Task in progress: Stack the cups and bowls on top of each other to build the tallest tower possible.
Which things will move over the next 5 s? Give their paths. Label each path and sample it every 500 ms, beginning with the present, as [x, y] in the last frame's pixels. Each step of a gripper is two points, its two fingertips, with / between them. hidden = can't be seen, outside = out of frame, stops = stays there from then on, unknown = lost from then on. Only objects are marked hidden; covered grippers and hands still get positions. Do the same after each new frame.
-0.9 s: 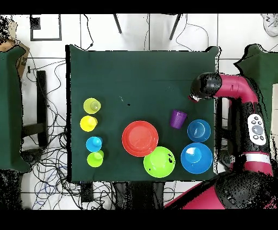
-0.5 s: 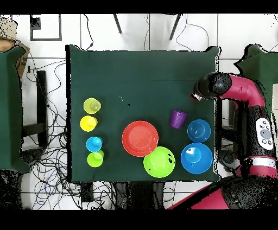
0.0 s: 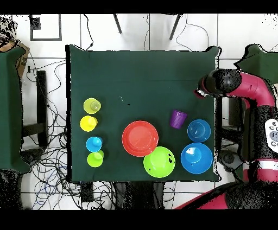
robot gripper: [196, 97]/[194, 93] [196, 94]/[194, 91] [194, 94]/[192, 91] [189, 102]/[188, 99] [185, 108]/[185, 104] [185, 110]/[184, 105] [185, 112]/[183, 106] [185, 112]/[183, 106] [184, 112]/[183, 107] [182, 112]/[181, 107] [181, 113]/[180, 108]

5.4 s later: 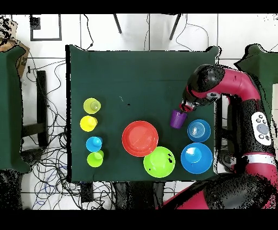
robot gripper: [181, 113]/[180, 108] [181, 113]/[180, 108] [180, 115]/[179, 109] [179, 116]/[178, 110] [179, 116]/[178, 111] [179, 117]/[178, 111] [179, 117]/[178, 111] [179, 118]/[178, 112] [179, 120]/[179, 114] [179, 124]/[178, 117] [178, 126]/[177, 119]

